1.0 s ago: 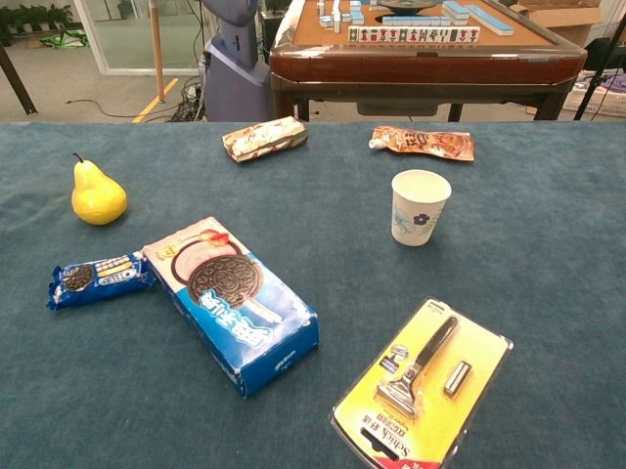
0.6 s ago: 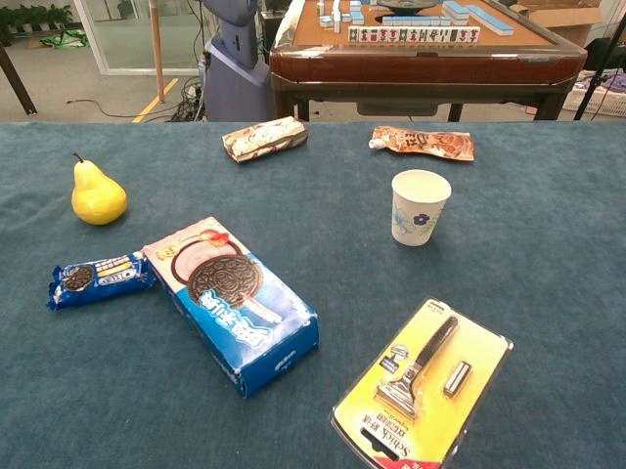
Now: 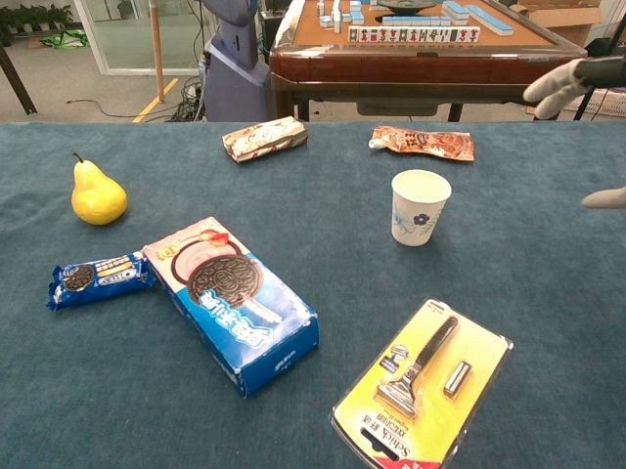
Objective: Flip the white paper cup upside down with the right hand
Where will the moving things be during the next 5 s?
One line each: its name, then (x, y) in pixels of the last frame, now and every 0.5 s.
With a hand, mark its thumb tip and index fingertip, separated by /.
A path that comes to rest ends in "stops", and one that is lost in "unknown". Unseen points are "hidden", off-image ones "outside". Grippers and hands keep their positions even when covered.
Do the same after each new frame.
white floral paper cup: (418, 206) (418, 206) (418, 206) (417, 204) (425, 196) (453, 194) (435, 210) (428, 216) (428, 216) (425, 215) (432, 186)
right robot hand: (584, 202)/(525, 96) (477, 201)/(433, 122) (436, 216)/(402, 149) (416, 214)/(392, 173) (427, 202)/(407, 170) (459, 203)/(425, 182) (446, 203)/(403, 147) (468, 210)/(425, 150) (468, 229)/(432, 185) (449, 224)/(426, 195) (457, 186)/(424, 168)

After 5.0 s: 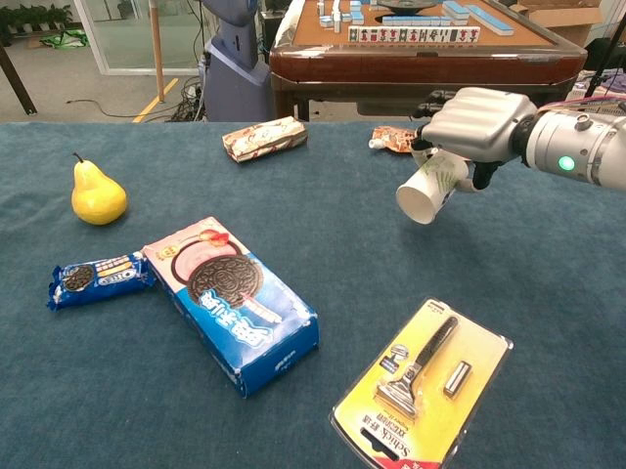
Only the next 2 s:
white floral paper cup: (432, 186) (434, 186) (418, 204) (425, 213) (427, 216)
right robot hand: (457, 186)/(424, 168) (456, 178)/(411, 162) (452, 187)/(379, 157) (496, 173)/(442, 113) outside

